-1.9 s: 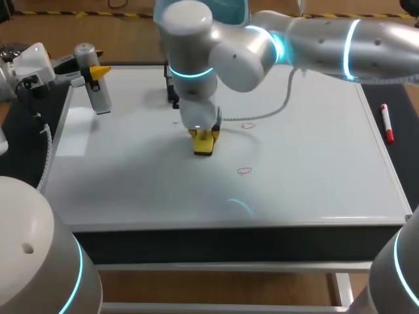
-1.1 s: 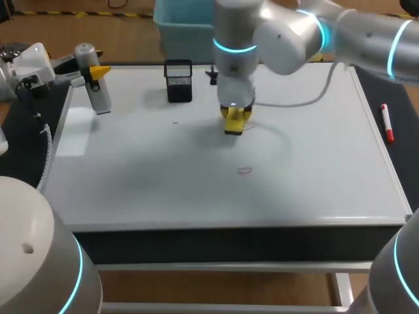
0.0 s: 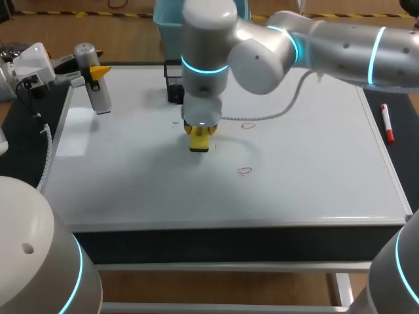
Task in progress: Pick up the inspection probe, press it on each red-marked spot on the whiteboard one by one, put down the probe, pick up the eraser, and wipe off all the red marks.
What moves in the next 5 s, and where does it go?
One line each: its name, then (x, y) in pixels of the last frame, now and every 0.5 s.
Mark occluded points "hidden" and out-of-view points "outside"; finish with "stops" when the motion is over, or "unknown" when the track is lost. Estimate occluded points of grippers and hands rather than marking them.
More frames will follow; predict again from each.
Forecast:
grey inspection probe: (93, 79) (93, 79) (93, 79) (93, 79) (93, 79) (93, 79) (93, 79) (93, 79) (93, 79) (105, 82) (143, 89)
yellow whiteboard eraser: (200, 137) (199, 143) (201, 145) (209, 141) (234, 119) (279, 102) (313, 93) (334, 87) stops
robot's left gripper: (100, 60) (100, 60) (100, 60) (100, 60) (100, 60) (100, 60) (100, 60) (100, 60) (100, 60) (103, 61) (151, 73)
robot's right gripper: (201, 131) (200, 137) (200, 141) (210, 136) (232, 116) (279, 97) (321, 89) (336, 84) stops

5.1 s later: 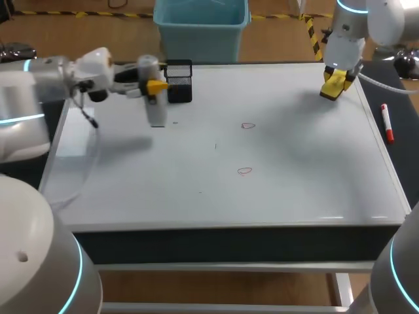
grey inspection probe: (153, 91) (203, 96) (220, 95) (237, 93) (249, 95) (252, 97) (253, 98) (253, 97) (248, 93) (219, 85) (173, 87)
robot's left gripper: (162, 73) (214, 78) (247, 77) (261, 78) (262, 80) (264, 81) (265, 84) (264, 84) (264, 77) (231, 69) (181, 71)

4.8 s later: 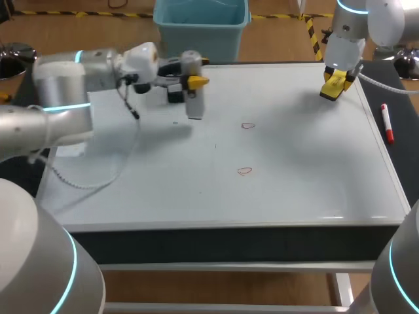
grey inspection probe: (193, 85) (142, 91) (112, 92) (106, 90) stops
yellow whiteboard eraser: (336, 86) (336, 86) (336, 86) (335, 86) (329, 89) (303, 102) (275, 114) (255, 118) (246, 126) (245, 129) (246, 130)
robot's left gripper: (203, 69) (151, 74) (118, 74) (114, 71) stops
robot's right gripper: (338, 84) (338, 84) (338, 84) (338, 84) (332, 87) (303, 98) (275, 109) (254, 114) (245, 121) (244, 123) (245, 126)

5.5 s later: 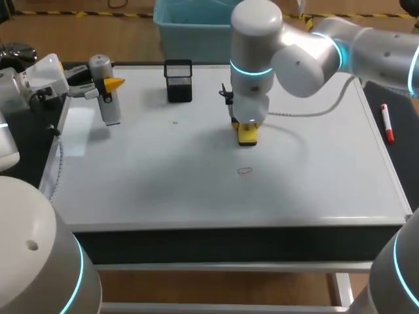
yellow whiteboard eraser: (247, 132) (260, 126) (266, 117) (255, 115) (245, 121) (246, 122) (254, 121) (265, 117) (276, 110) (284, 102) (252, 114)
robot's right gripper: (247, 126) (261, 121) (269, 114) (257, 108) (242, 117) (244, 119) (254, 117) (266, 113) (274, 106) (292, 94) (251, 109)

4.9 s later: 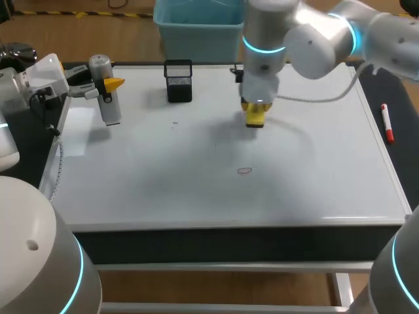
grey inspection probe: (106, 90) (106, 90) (106, 90) (106, 90) (106, 90) (106, 90) (106, 90) (106, 90) (110, 91) (128, 98) (146, 104)
yellow whiteboard eraser: (256, 113) (242, 120) (241, 125) (249, 124) (261, 122) (277, 118) (302, 99) (323, 87) (330, 84) stops
robot's left gripper: (113, 71) (113, 71) (113, 71) (113, 71) (113, 71) (113, 71) (113, 71) (113, 71) (113, 71) (113, 71) (142, 86)
robot's right gripper: (258, 107) (240, 115) (241, 121) (250, 120) (261, 119) (277, 114) (306, 95) (325, 84) (334, 82) stops

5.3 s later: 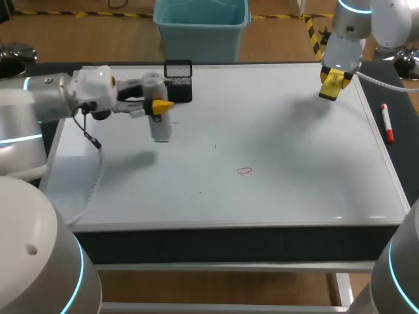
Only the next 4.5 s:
grey inspection probe: (157, 107) (194, 119) (229, 131) (246, 139) (247, 142) (246, 142) (237, 133) (206, 115) (164, 101) (124, 92)
robot's left gripper: (167, 91) (209, 104) (244, 118) (263, 127) (261, 130) (259, 131) (255, 123) (220, 100) (170, 83) (128, 74)

